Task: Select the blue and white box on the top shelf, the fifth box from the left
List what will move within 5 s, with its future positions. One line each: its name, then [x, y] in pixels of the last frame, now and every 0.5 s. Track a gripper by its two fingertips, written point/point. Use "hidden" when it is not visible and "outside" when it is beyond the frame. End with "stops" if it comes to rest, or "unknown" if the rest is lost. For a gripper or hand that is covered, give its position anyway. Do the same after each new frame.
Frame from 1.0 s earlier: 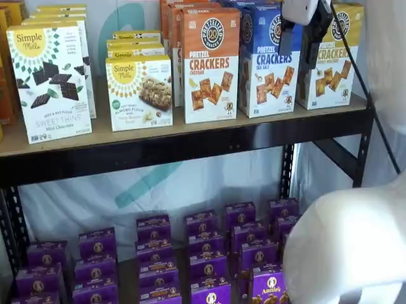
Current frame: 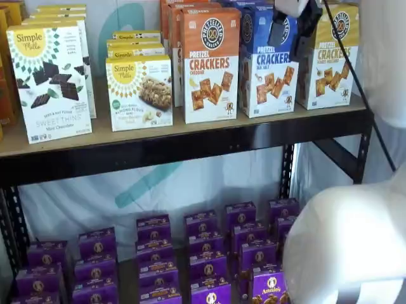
black two-finger gripper: [273, 46]/[296, 61] [265, 23]/[282, 42] [262, 9]/[277, 28] [259, 7]/[272, 25] [258, 5]/[269, 23] [258, 5]/[268, 22] [258, 6]/[268, 23] [258, 8]/[269, 24] stops

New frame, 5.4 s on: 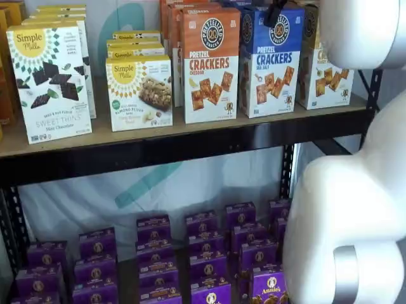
blue and white pretzel crackers box: [270, 61] [271, 61] [271, 62] [271, 62] [272, 62] [273, 62] [273, 63] [276, 63] [280, 64] [288, 75] [297, 87]
black two-finger gripper: [260, 11]/[270, 27] [264, 13]/[274, 28] [268, 15]/[279, 29] [269, 16]/[280, 30] [270, 17]/[280, 31] [270, 17]/[280, 31] [270, 18]/[280, 32] [272, 18]/[284, 32] [276, 18]/[288, 32] [282, 24]/[296, 40] [290, 34]/[306, 53]

